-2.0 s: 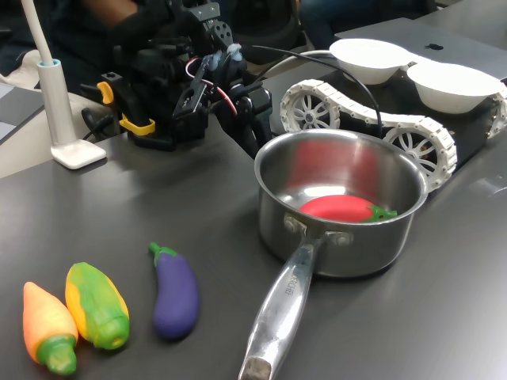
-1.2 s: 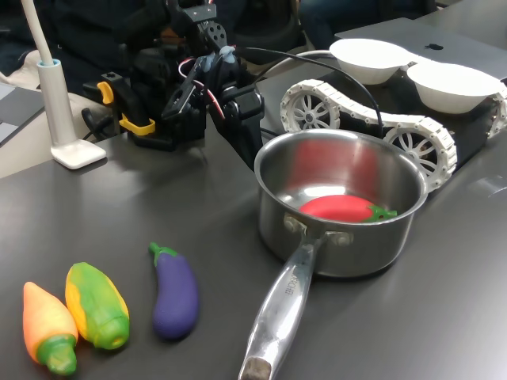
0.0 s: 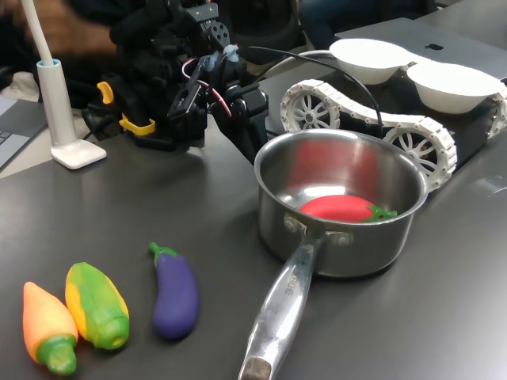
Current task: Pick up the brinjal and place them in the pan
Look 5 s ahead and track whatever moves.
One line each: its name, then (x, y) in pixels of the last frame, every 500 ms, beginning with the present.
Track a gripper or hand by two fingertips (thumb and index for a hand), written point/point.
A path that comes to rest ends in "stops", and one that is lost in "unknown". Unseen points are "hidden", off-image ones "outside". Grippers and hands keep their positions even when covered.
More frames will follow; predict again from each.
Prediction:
black robot gripper: (260, 169)/(265, 166) (259, 167)/(265, 165) (252, 150)/(257, 147) (251, 115)/(256, 112) (245, 79)/(251, 77) (226, 61)/(233, 59) (204, 48)/(213, 46) (174, 77)/(190, 74) (160, 112)/(196, 90) (150, 146)/(195, 125) (141, 181)/(193, 159)
human hand: outside (2, 98)/(16, 146) (8, 108)/(25, 157) (5, 113)/(21, 160) (4, 113)/(18, 157) (3, 114)/(14, 156) (2, 116)/(9, 156) (6, 117)/(6, 151) (13, 100)/(10, 132) (12, 96)/(7, 128) (12, 92)/(4, 124)

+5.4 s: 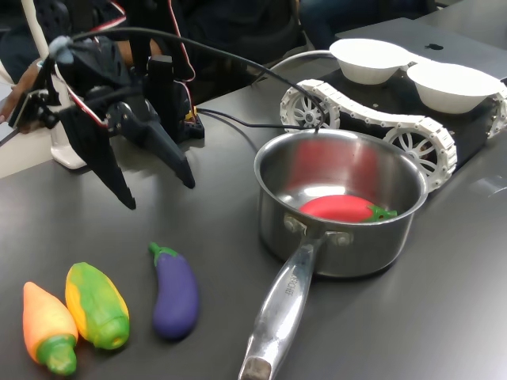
purple toy brinjal: (175, 293) (175, 293) (175, 293) (175, 293) (176, 292) (173, 293) (167, 293) (163, 292) (157, 291) (165, 250) (177, 199)
black robot gripper: (133, 208)/(193, 187) (132, 247)/(196, 230) (145, 272)/(210, 258) (144, 289)/(209, 277) (148, 291)/(207, 285) (153, 294)/(200, 292) (158, 293)/(190, 294) (161, 287)/(185, 290) (161, 281)/(182, 290) (169, 240)/(191, 252) (179, 190)/(203, 204)

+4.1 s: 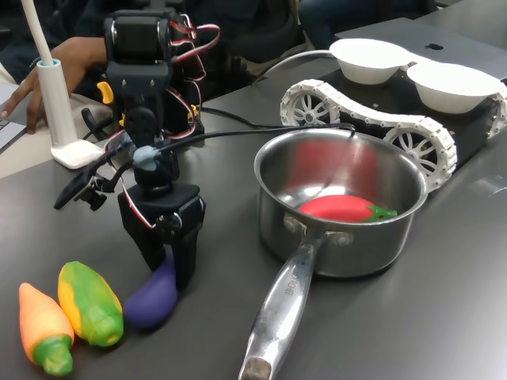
purple toy brinjal: (156, 291) (168, 239) (179, 188) (214, 133) (250, 77) (281, 83) (311, 104) (341, 125) (339, 140) (343, 165) (360, 215)
black robot gripper: (161, 280)/(181, 290) (171, 230)/(193, 242) (181, 180)/(205, 195) (217, 122)/(242, 135) (254, 64)/(278, 76) (283, 72)/(308, 81) (309, 96)/(336, 102) (336, 120)/(364, 123) (333, 136)/(362, 141) (331, 145)/(363, 144) (333, 156)/(371, 135)
human hand: (17, 85)/(3, 116) (17, 85)/(3, 116) (17, 85)/(3, 116) (17, 85)/(3, 116) (17, 85)/(3, 116) (17, 85)/(3, 116) (17, 85)/(3, 116) (17, 85)/(3, 116) (20, 88)/(8, 119) (23, 97)/(12, 131) (19, 111)/(6, 151)

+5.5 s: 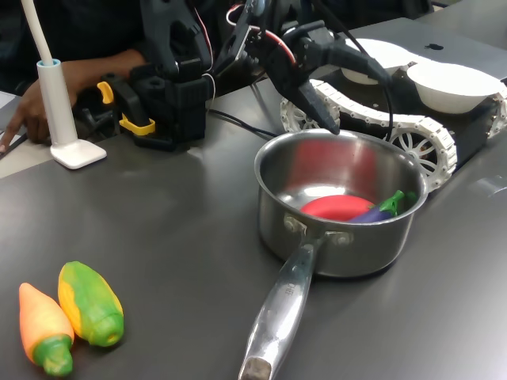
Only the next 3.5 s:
black robot gripper: (337, 133)/(390, 83) (336, 105)/(383, 46) (332, 72)/(358, 39) (327, 39)/(334, 32) outside outside (274, 94)/(280, 91) (269, 128)/(275, 125)
human hand: (17, 111)/(2, 151) (17, 111)/(4, 150) (21, 106)/(10, 146) (25, 101)/(15, 142) (25, 96)/(14, 132) (25, 91)/(14, 122) (27, 88)/(17, 118) (29, 87)/(18, 117)

